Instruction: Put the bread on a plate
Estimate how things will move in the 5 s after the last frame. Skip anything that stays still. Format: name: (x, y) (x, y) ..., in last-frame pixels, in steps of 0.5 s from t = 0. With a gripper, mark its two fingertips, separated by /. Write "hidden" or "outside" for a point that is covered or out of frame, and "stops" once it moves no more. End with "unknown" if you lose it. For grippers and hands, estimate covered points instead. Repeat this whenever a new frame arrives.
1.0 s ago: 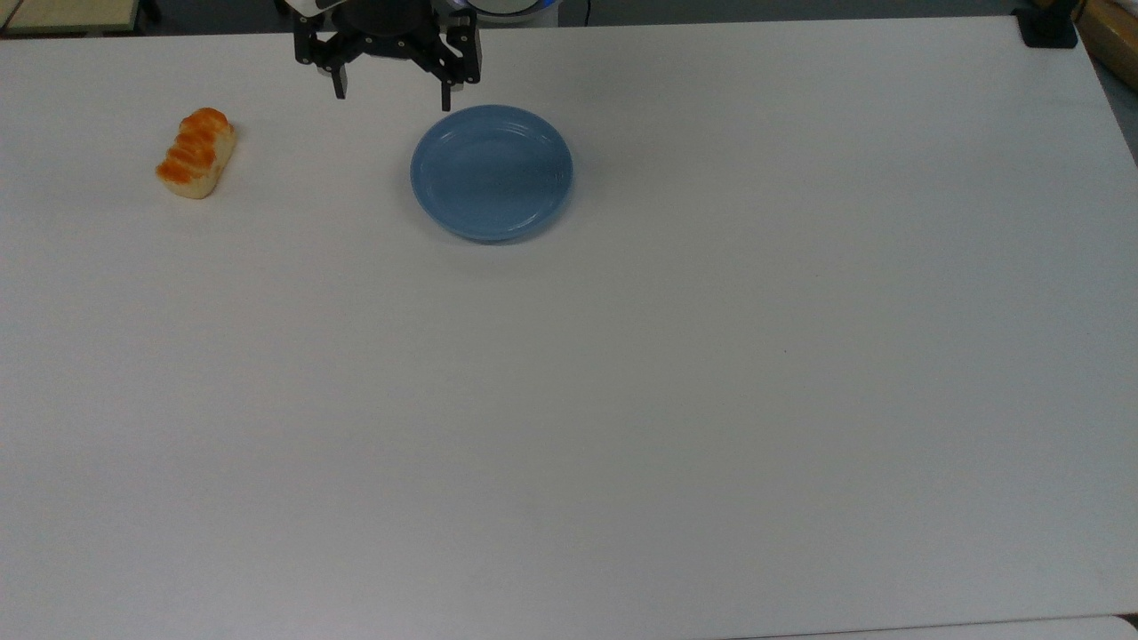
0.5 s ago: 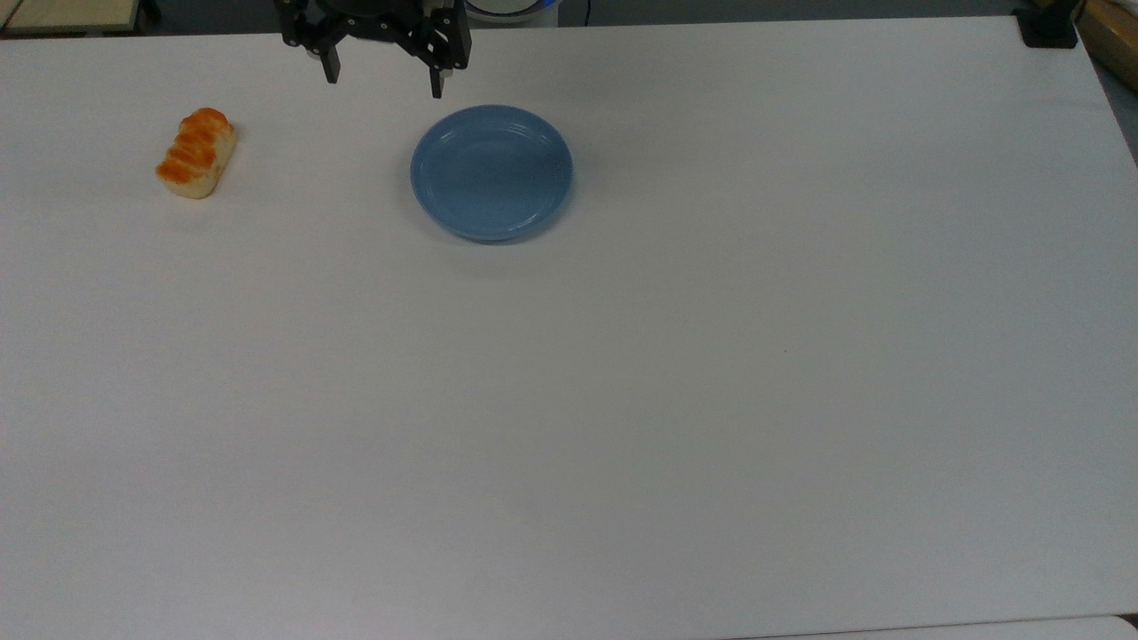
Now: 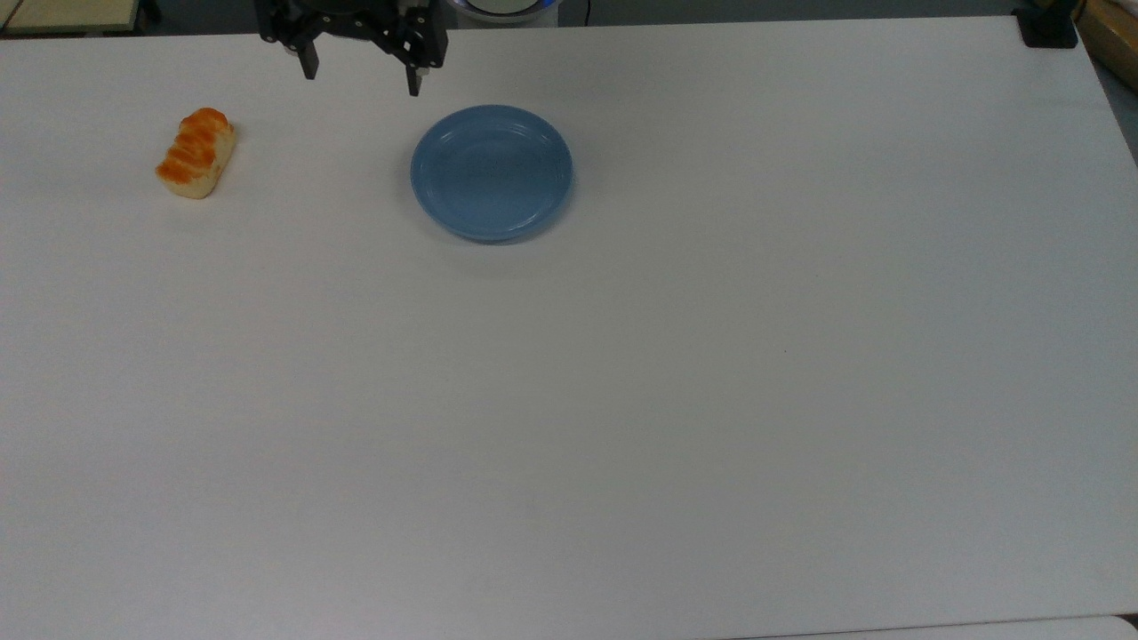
golden bread roll: (196, 153) (196, 153) (196, 153) (195, 153) (185, 151) (220, 153) (413, 169) (508, 178) (515, 174) stops
black two-finger gripper: (311, 78)/(414, 94) (185, 82)/(275, 108) (157, 117)/(238, 145) (145, 132)/(219, 160) (164, 146)/(213, 164) (198, 142)/(239, 158) (393, 157)/(435, 170) (488, 168)/(533, 180) (485, 164)/(546, 180) (445, 145)/(539, 167) (384, 100)/(482, 124)

